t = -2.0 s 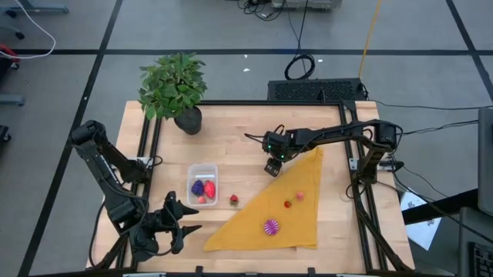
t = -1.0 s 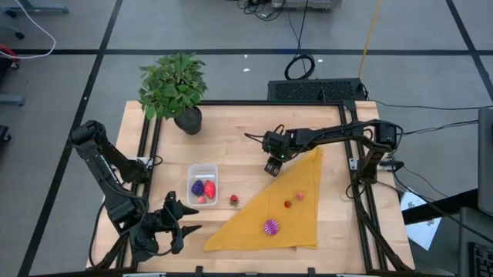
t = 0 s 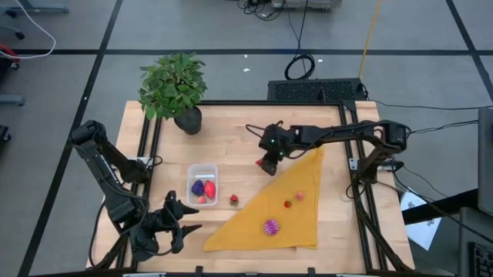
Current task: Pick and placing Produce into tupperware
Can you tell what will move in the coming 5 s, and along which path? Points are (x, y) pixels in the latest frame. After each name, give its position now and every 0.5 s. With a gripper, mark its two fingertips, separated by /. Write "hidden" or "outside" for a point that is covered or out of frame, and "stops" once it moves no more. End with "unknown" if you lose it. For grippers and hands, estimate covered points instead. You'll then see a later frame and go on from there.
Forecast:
small red strawberry: (260, 162) (243, 180) (238, 187) (237, 190) stops
robot's left gripper: (200, 211)/(202, 225) (207, 200)/(211, 212) (220, 185)/(226, 196) (231, 181)/(236, 193) (239, 181)/(243, 194) (241, 184)/(244, 197) (243, 186)/(245, 200) stops
robot's right gripper: (260, 164)/(262, 161) (244, 185)/(244, 181) (240, 190)/(238, 184) (240, 194)/(238, 188) stops

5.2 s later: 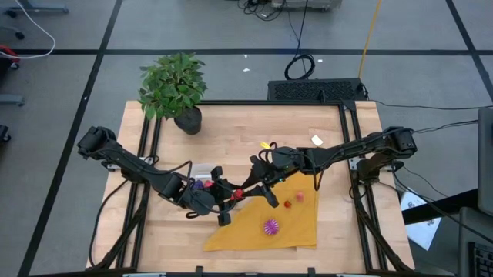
small red strawberry: (238, 193) (238, 193) (238, 193) (239, 192) (239, 191) (238, 190) (238, 190) (238, 189) (231, 194) (220, 193) (211, 193)
robot's left gripper: (244, 188)/(245, 196) (243, 188)/(245, 197) (243, 188)/(245, 197) (243, 188)/(244, 197) (243, 188)/(245, 196) (241, 187)/(243, 196) (241, 188)/(242, 197) (240, 188)/(242, 197) (235, 189)/(237, 198) (227, 186)/(230, 194) (206, 183)/(211, 189)

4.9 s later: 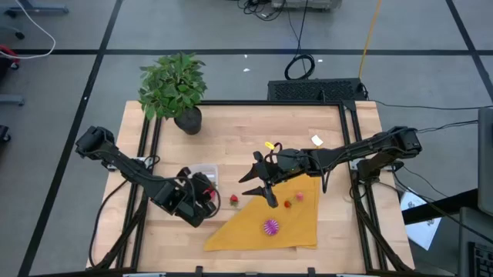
robot's left gripper: (209, 182)/(213, 188) (197, 182)/(202, 187) (197, 177)/(202, 182) (197, 174)/(203, 179) (198, 174)/(203, 179) (194, 181)/(200, 185) (195, 179)/(201, 183) (195, 179)/(201, 183) (195, 179)/(201, 183) (194, 178)/(200, 183) (194, 175)/(204, 183)

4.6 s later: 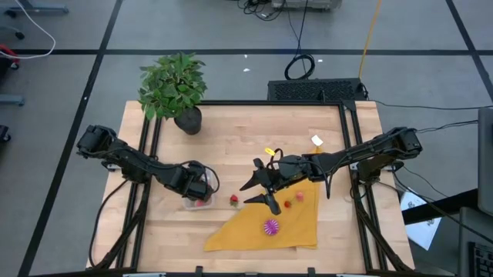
robot's left gripper: (194, 178)/(201, 183) (197, 174)/(207, 182) (198, 189)/(204, 202) (191, 207)/(193, 223) (187, 205)/(187, 222) stops
robot's right gripper: (243, 202)/(240, 190) (243, 202)/(240, 191) (248, 204)/(245, 194) (251, 212)/(248, 202) (243, 213)/(241, 203) (239, 205)/(237, 195) (244, 201)/(240, 193) (235, 201)/(230, 192) (238, 198)/(232, 190) (238, 201)/(231, 194) (238, 203)/(231, 196)

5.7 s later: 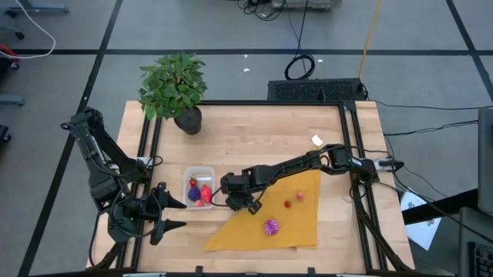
strawberry with green leaves: hidden hidden hidden (219, 217) (214, 225) (212, 222) (211, 220) (212, 220) (213, 220) (212, 213) (210, 208)
robot's left gripper: (187, 207)/(187, 224) (187, 207)/(187, 224) (188, 208)/(187, 224) (196, 204)/(197, 221) (206, 202)/(208, 219) (209, 201)/(211, 218) (217, 200)/(220, 217) (218, 204)/(219, 222) (213, 203)/(213, 220) (208, 196)/(209, 212) (209, 196)/(210, 211)
robot's right gripper: (236, 202)/(231, 198) (234, 201)/(230, 197) (227, 200)/(223, 194) (220, 219)/(216, 212) (214, 230)/(210, 222) (213, 226)/(209, 218) (213, 224)/(209, 216) (214, 224)/(211, 216) (215, 223)/(212, 216) (214, 218)/(211, 210) (212, 213)/(210, 206)

